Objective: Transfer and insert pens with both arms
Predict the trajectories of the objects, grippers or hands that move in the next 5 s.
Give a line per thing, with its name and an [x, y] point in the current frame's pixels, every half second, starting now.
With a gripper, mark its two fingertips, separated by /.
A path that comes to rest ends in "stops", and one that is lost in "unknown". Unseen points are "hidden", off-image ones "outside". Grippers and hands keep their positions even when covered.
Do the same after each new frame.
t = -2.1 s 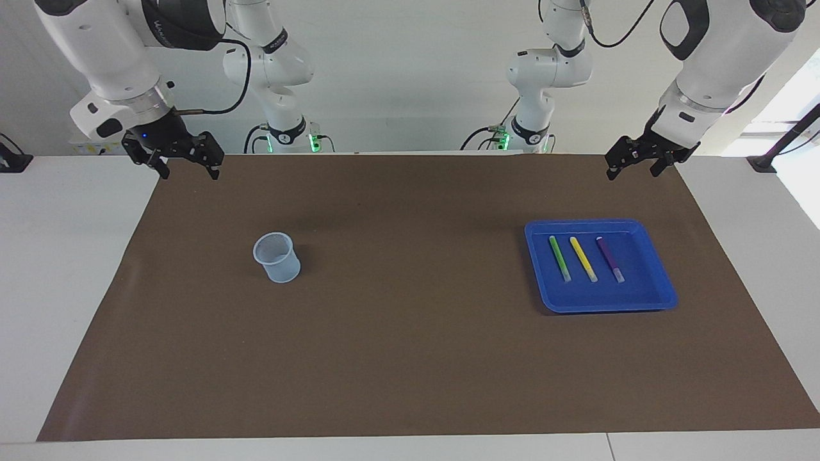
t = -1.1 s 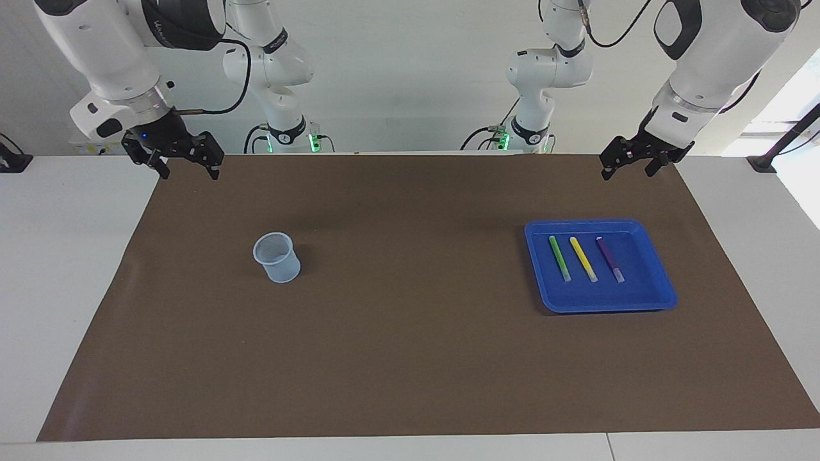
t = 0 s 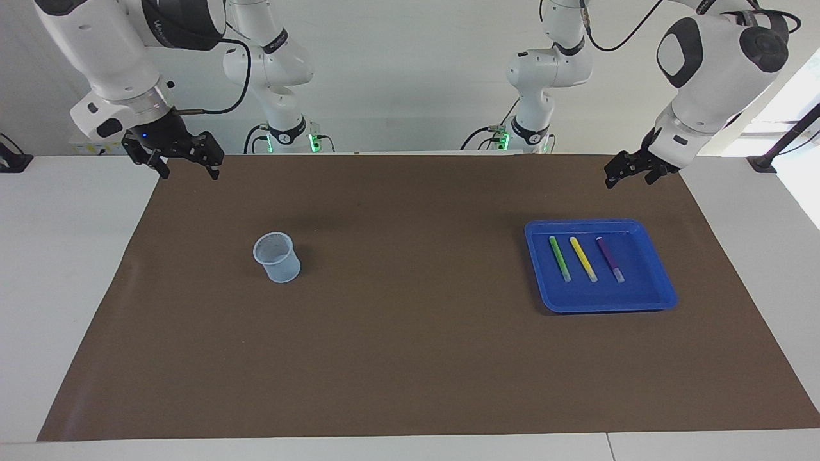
purple pen: [610, 259] [610, 259] [610, 259] [610, 259] [610, 259] [609, 260] [612, 259] [613, 242] [575, 219] [504, 189] [441, 178]
robot's left gripper: [611, 185]/[648, 181] [613, 227]/[646, 224] [596, 250]/[626, 247] [598, 256]/[622, 254] [601, 263]/[621, 261] [607, 264]/[612, 263] [610, 263]/[615, 262] [616, 246]/[622, 245] [574, 223]/[578, 220] [503, 194]/[505, 189] [436, 185]/[436, 179]
robot's right gripper: [168, 175]/[214, 176] [168, 175]/[214, 176] [168, 175]/[214, 176] [168, 175]/[214, 176] [168, 175]/[214, 176] [168, 175]/[214, 176] [168, 175]/[214, 176] [168, 175]/[214, 176] [168, 175]/[214, 176] [205, 172]/[247, 167] [270, 153]/[300, 137]

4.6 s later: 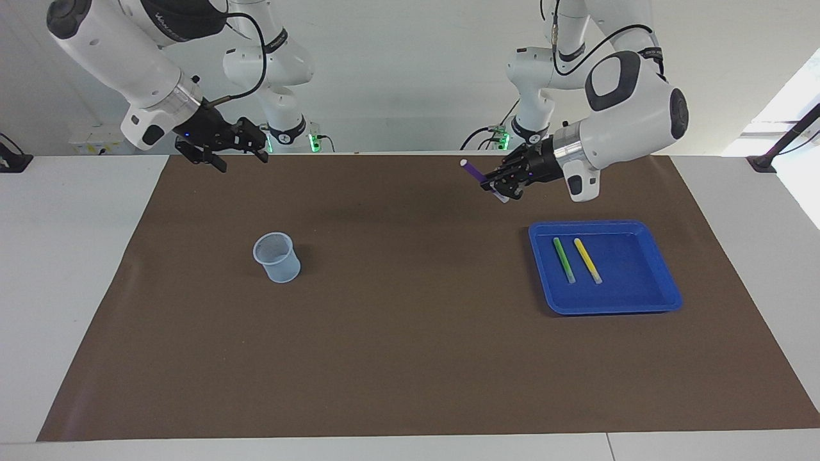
purple pen: [483, 181] [423, 177] [395, 174] [397, 172] [398, 172] [398, 172] [398, 173] [385, 175] [316, 189] [277, 210] [262, 229]
robot's left gripper: [484, 187]/[486, 182] [423, 184]/[423, 178] [395, 181]/[395, 175] [397, 178]/[397, 173] [399, 178]/[398, 173] [399, 179]/[398, 173] [400, 180]/[398, 174] [398, 182]/[394, 163] [442, 205]/[431, 174] [470, 216]/[461, 188] [489, 208]/[503, 192]
robot's right gripper: [227, 168]/[265, 159] [280, 149]/[309, 131] [339, 158]/[371, 141] [358, 163]/[386, 149] [370, 166]/[391, 157] [373, 167]/[389, 160] [380, 165]/[386, 163] [376, 165]/[382, 162] [297, 182]/[304, 179] [256, 208]/[263, 205] [253, 227]/[260, 224]

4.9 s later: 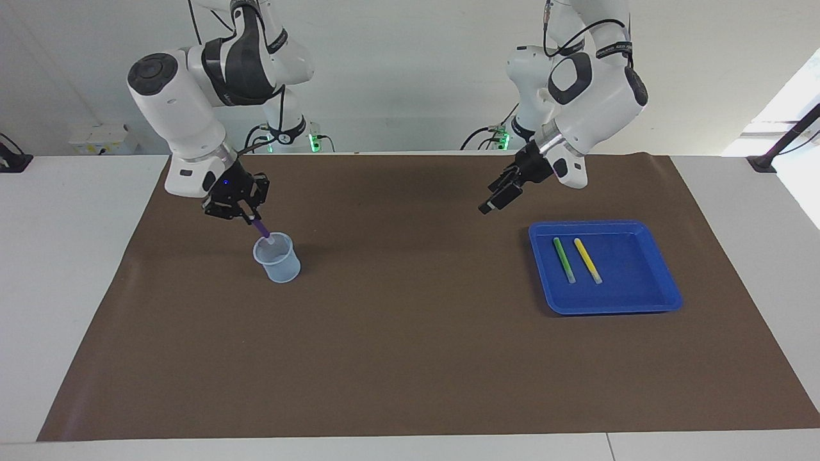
purple pen: [260, 227] [266, 234] [266, 238] [270, 242] [277, 250] stops
yellow pen: [588, 260] [588, 260] [588, 260] [588, 260] [588, 260] [588, 260] [588, 260] [589, 259] [575, 237] [508, 206] [443, 189]
robot's left gripper: [483, 211]/[490, 192] [499, 204]/[525, 195] [525, 204]/[558, 206] [539, 223]/[575, 226] [569, 252]/[602, 253] [575, 262]/[605, 262] [580, 265]/[598, 265] [588, 265]/[594, 265] [576, 244]/[581, 243] [508, 214]/[510, 209] [449, 199]/[450, 193]
robot's right gripper: [250, 221]/[257, 218] [259, 232]/[265, 228] [261, 237]/[267, 234] [262, 237]/[268, 234] [251, 242]/[276, 229] [244, 232]/[276, 215] [285, 218]/[319, 197] [338, 195]/[368, 184] [369, 183]/[398, 174] [380, 184]/[406, 179] [398, 179]/[424, 174]

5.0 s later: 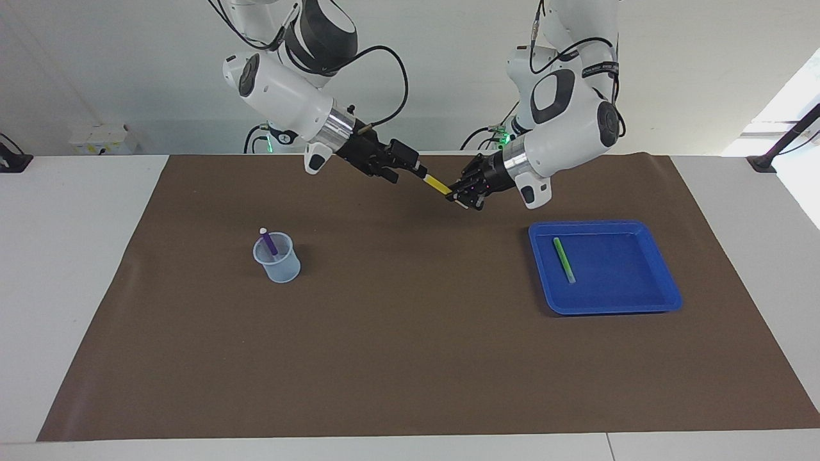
yellow pen: [443, 190] [435, 188] [437, 185] [438, 186] [434, 187] [399, 198] [302, 217] [263, 231] [266, 239] [271, 244] [275, 247]
robot's left gripper: [450, 199]/[450, 193] [440, 194]/[439, 188] [441, 192]/[441, 186] [442, 193]/[441, 187] [441, 193]/[441, 187] [449, 199]/[445, 171] [484, 216]/[486, 189] [508, 222]/[527, 207] [537, 242]/[569, 236] [548, 263]/[580, 261] [555, 268]/[581, 267]
robot's right gripper: [398, 179]/[424, 174] [414, 175]/[438, 170] [417, 176]/[438, 171] [422, 179]/[434, 177] [426, 178]/[431, 177] [393, 191]/[399, 189] [265, 213]/[272, 210] [254, 227]/[261, 223] [256, 236]/[263, 233] [263, 244]/[270, 241] [268, 242]/[275, 239]

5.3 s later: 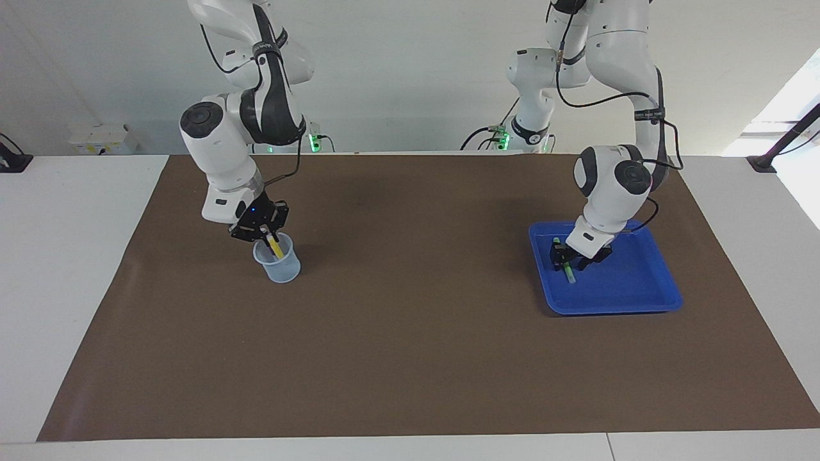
green pen: [564, 260] [566, 256] [565, 246] [541, 226] [484, 209] [438, 195] [418, 188] stops
robot's left gripper: [557, 269]/[580, 269] [566, 270]/[572, 270] [568, 259]/[574, 259] [546, 240]/[550, 237] [489, 217]/[490, 212] [440, 208]/[441, 202] [425, 197]/[424, 191] stops
robot's right gripper: [269, 244]/[275, 241] [270, 247]/[276, 244] [261, 250]/[285, 238] [255, 245]/[283, 230] [288, 223]/[315, 205] [360, 194]/[384, 184] [380, 184]/[402, 177] [392, 178]/[413, 171] [398, 176]/[415, 170] [401, 177]/[412, 174] [401, 179]/[411, 176]

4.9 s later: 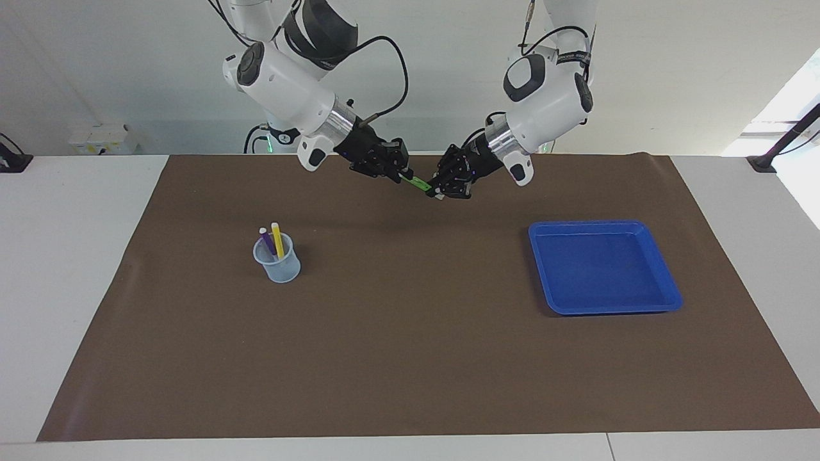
green pen: [420, 186] [420, 184] [405, 188] [338, 203] [276, 223] [264, 241] [265, 246] [265, 250] [268, 254] [270, 255] [273, 259]
robot's left gripper: [428, 195]/[427, 189] [428, 195]/[427, 189] [432, 201]/[428, 179] [441, 207]/[433, 175] [442, 207]/[433, 176] [463, 216]/[458, 188] [504, 211]/[520, 194] [547, 190]/[583, 185] [572, 160]/[614, 163] [582, 172]/[624, 173] [584, 165]/[626, 166]
robot's right gripper: [401, 179]/[412, 176] [404, 178]/[411, 176] [400, 181]/[406, 179] [323, 196]/[331, 193] [264, 219]/[272, 215] [252, 241]/[259, 237] [254, 235]/[261, 231] [254, 245]/[261, 241] [260, 248]/[266, 245] [250, 251]/[273, 239] [238, 233]/[266, 218]

